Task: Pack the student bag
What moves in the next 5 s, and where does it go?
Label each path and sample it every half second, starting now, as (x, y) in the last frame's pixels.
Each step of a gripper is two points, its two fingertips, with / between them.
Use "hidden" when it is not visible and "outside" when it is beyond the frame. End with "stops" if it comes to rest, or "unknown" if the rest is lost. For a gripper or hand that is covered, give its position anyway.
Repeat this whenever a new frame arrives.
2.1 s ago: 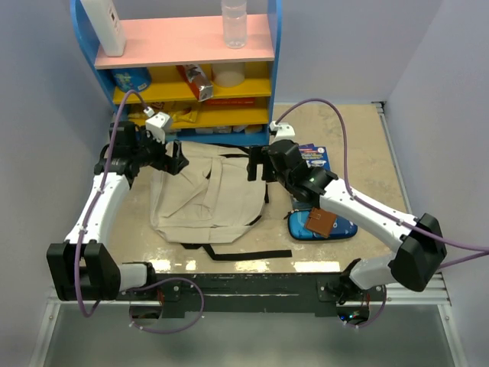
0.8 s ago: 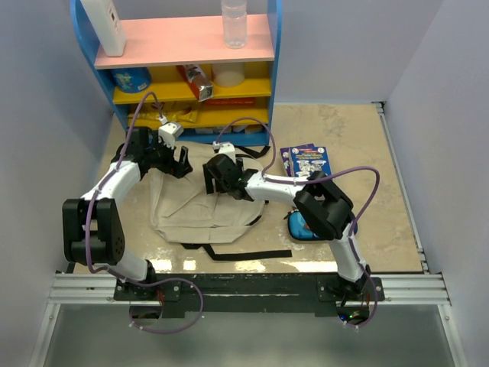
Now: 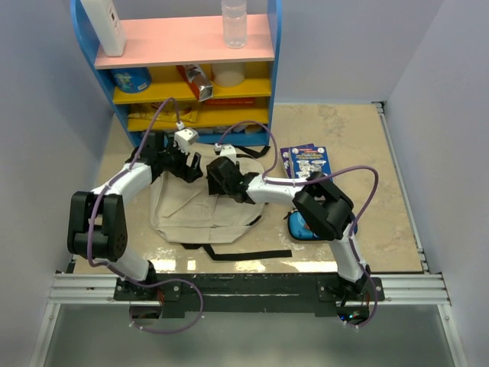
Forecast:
beige backpack: (209, 193) (209, 194) (209, 196) (209, 196) (209, 196) (211, 197) (213, 201) (212, 202) (212, 202) (214, 203) (218, 206)
robot's left gripper: (186, 162)/(202, 174) (191, 166)/(205, 176) (197, 168)/(211, 180) (206, 176)/(210, 180) (210, 175)/(211, 176) (208, 176)/(208, 176) (206, 183)/(206, 183) (206, 185)/(206, 185) (204, 191)/(204, 191) (207, 215)/(207, 215) (203, 220)/(203, 223)
robot's right gripper: (213, 185)/(228, 182) (212, 186)/(222, 184) (222, 190)/(222, 190) (222, 190)/(222, 190) (222, 190)/(222, 190) (226, 180)/(235, 182) (226, 170)/(234, 171) (217, 169)/(220, 170) (218, 166)/(218, 166) (220, 166)/(220, 166) (231, 172)/(243, 175)

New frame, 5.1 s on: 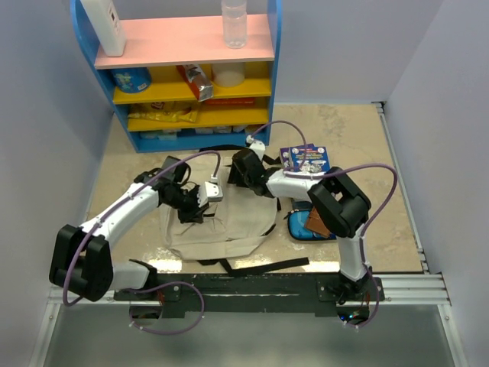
beige backpack: (219, 207) (211, 215) stops
robot's left gripper: (203, 219)/(203, 221) (193, 195)/(193, 196) (188, 194)/(188, 195) (188, 194)/(188, 194) (188, 194)/(188, 194) (188, 193)/(188, 194) (188, 194)/(190, 196) (211, 192)/(215, 196) (211, 193)/(216, 197) (212, 193)/(220, 198) (217, 191)/(217, 191)
robot's right gripper: (230, 177)/(243, 179) (222, 182)/(236, 182) (210, 198)/(225, 196) (222, 203)/(231, 201) (210, 199)/(225, 196) (216, 201)/(220, 200) (222, 203)/(222, 203) (224, 204)/(224, 204) (223, 205)/(223, 205) (226, 204)/(226, 204) (227, 204)/(227, 204)

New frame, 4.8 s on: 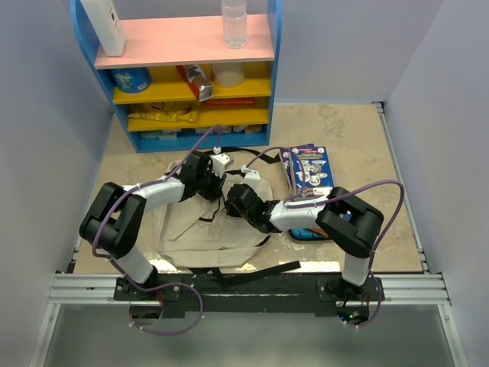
brown wallet: (320, 222) (320, 222) (320, 222) hidden hidden (319, 216) (319, 215) hidden (302, 210) (254, 197) (226, 196)
robot's left gripper: (216, 191)/(220, 194) (211, 191)/(211, 191) (207, 184)/(207, 184) stops
robot's right gripper: (227, 204)/(227, 204) (228, 204)/(228, 204) (228, 204)/(229, 204) (245, 193)/(265, 197) (303, 214)/(321, 227) (317, 221)/(335, 237) (320, 219)/(336, 235) (320, 217)/(324, 222) (313, 215)/(313, 215) (261, 206)/(261, 206) (231, 197)/(231, 197)

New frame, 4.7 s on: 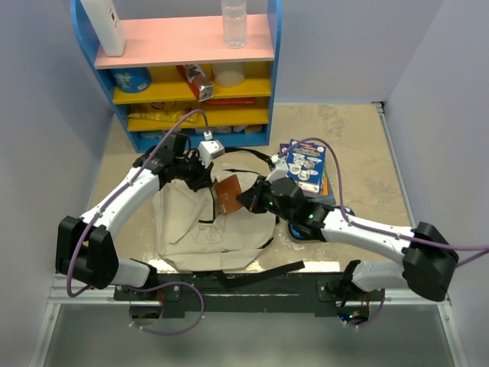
beige backpack: (214, 216) (213, 216) (206, 217) (202, 218) (201, 219) (201, 218) (202, 218) (202, 218) (202, 218) (199, 217) (189, 215)
brown wallet: (229, 194) (223, 198) (212, 202) (206, 203) (205, 202) (205, 202) (205, 202) (205, 202) (205, 202) (202, 202) (195, 201)
blue pencil case: (322, 224) (322, 224) (322, 224) (322, 224) (322, 224) (322, 224) (322, 224) (322, 223) (321, 221) (308, 223) (278, 233)
blue illustrated book: (304, 166) (304, 166) (304, 166) (304, 166) (304, 166) (304, 166) (304, 166) (304, 166) (304, 165) (300, 162) (293, 159)
orange book: (309, 174) (309, 174) (309, 174) (309, 174) (309, 174) (309, 174) (309, 174) (309, 174) (309, 173) (305, 170) (300, 165)
grey-blue book: (311, 183) (311, 183) (311, 183) (311, 183) (311, 183) (311, 183) (311, 183) (311, 183) (310, 182) (304, 180) (292, 178)
robot's right gripper: (238, 197)/(239, 197) (230, 200)/(231, 200) (218, 203)/(218, 203) (207, 197)/(208, 197) (198, 202)/(221, 198) (246, 196)/(271, 208) (303, 217)/(321, 238) (318, 211)/(332, 234) (317, 209)/(332, 231) (301, 212)/(323, 223) (262, 221)/(286, 228)

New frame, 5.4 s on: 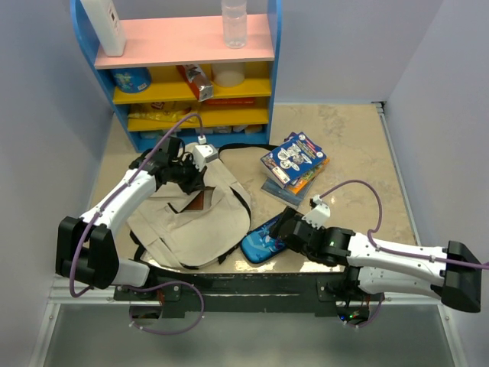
blue pencil case: (272, 236) (272, 235) (268, 232) (264, 230) (261, 228) (245, 225) (218, 229) (207, 229) (206, 220) (202, 208) (202, 203)
robot's right gripper: (270, 228)/(293, 240) (267, 235)/(287, 250) (266, 224)/(284, 237) (257, 218)/(274, 228) (257, 225)/(267, 230) (251, 217)/(254, 218) (213, 224)/(216, 224) (209, 219)/(211, 219) (211, 219)/(214, 220) (205, 202)/(207, 203) (203, 193)/(218, 199)

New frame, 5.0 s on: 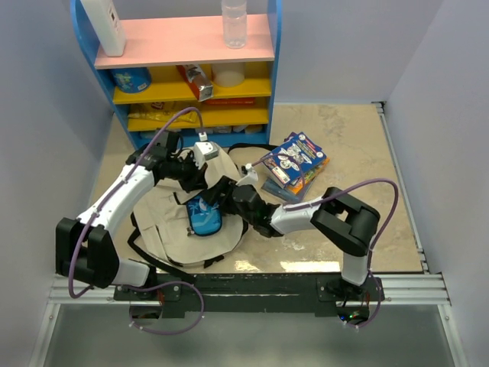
robot's left gripper: (208, 187)/(208, 187) (209, 187)/(209, 187) (209, 187)/(209, 187) (209, 188)/(209, 188) (208, 187)/(208, 187) (207, 186)/(207, 186) (201, 186)/(204, 190) (191, 189)/(198, 196) (192, 185)/(199, 193) (196, 189)/(196, 189) (196, 186)/(196, 186)
robot's right gripper: (202, 192)/(216, 198) (214, 222)/(215, 222) (213, 237)/(213, 237) (202, 211)/(202, 211) (205, 228)/(205, 228) (208, 235)/(208, 235) (203, 227)/(203, 227) (205, 227)/(205, 227) (206, 228)/(206, 228) (205, 228)/(205, 228) (203, 218)/(203, 218)

